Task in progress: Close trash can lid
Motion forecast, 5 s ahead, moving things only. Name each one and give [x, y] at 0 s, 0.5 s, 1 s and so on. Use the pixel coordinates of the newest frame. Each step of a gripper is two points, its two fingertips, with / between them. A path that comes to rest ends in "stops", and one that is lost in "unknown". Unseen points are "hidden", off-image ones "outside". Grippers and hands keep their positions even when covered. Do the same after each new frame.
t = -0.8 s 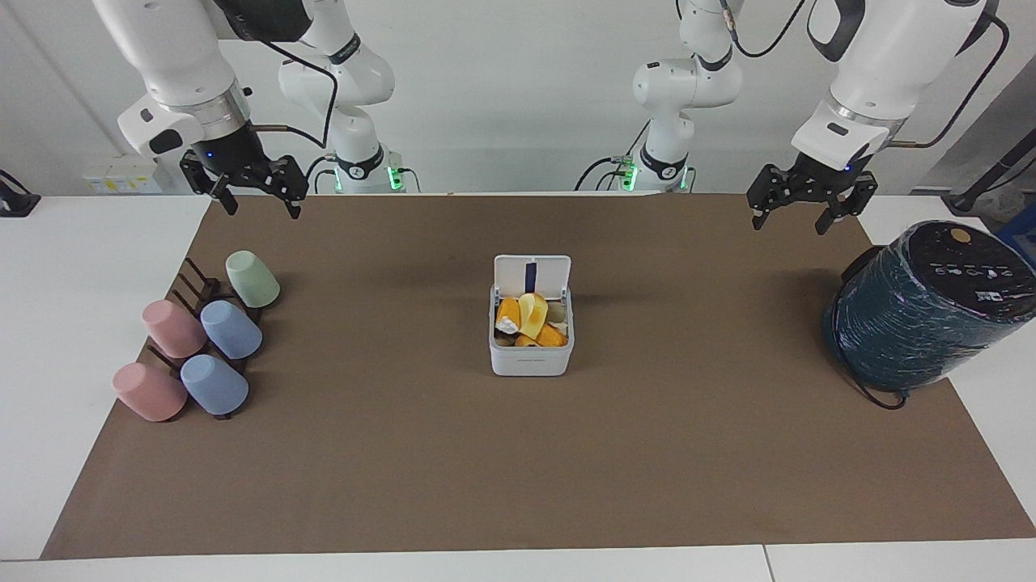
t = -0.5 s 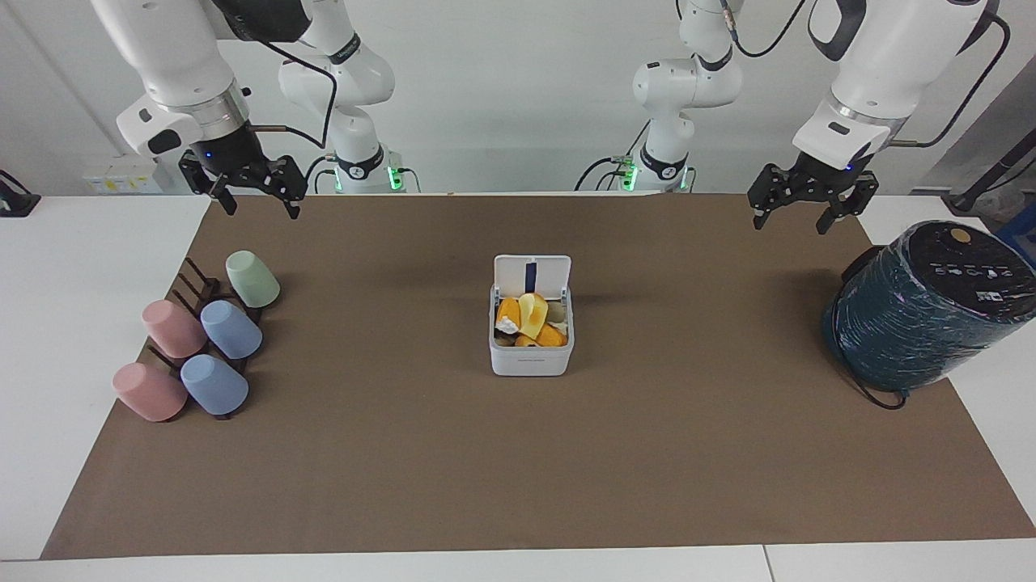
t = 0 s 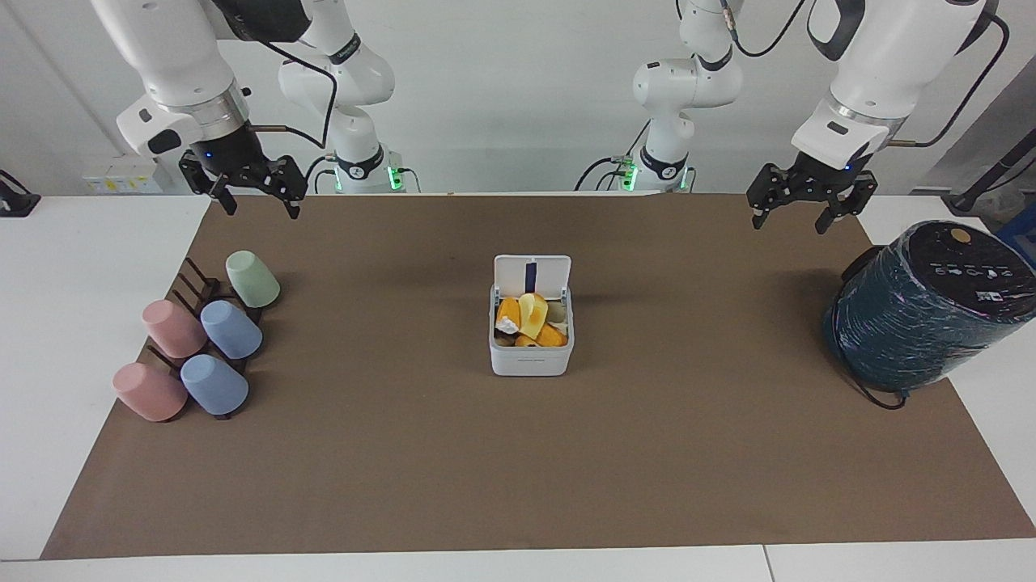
white trash can lid: [533, 275] [533, 275] [533, 275] [533, 275] [531, 284] [531, 295] [531, 307] stops
robot's left gripper: [751, 223]/[810, 228] [635, 203]/[687, 209] [562, 192]/[594, 195] [518, 234]/[538, 237] [514, 282]/[523, 283] [528, 313]/[534, 313] [525, 333]/[530, 333] [524, 338]/[529, 338] [525, 337]/[530, 337] [583, 316]/[589, 316] [711, 268]/[718, 269]

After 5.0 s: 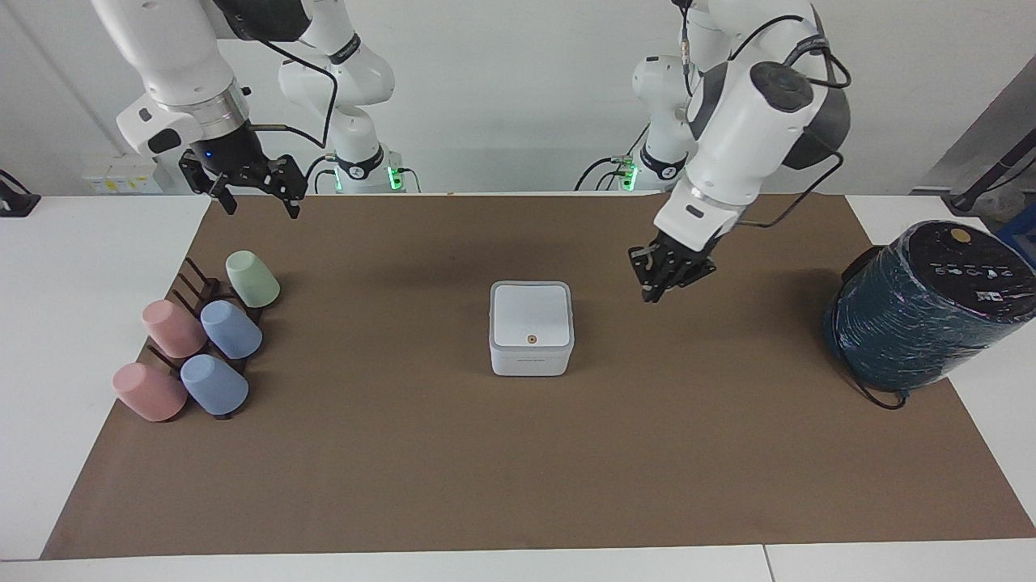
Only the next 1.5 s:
robot's left gripper: [721, 263]/[728, 264] [786, 213]/[796, 214] [764, 211]/[815, 218] [761, 210]/[820, 218]

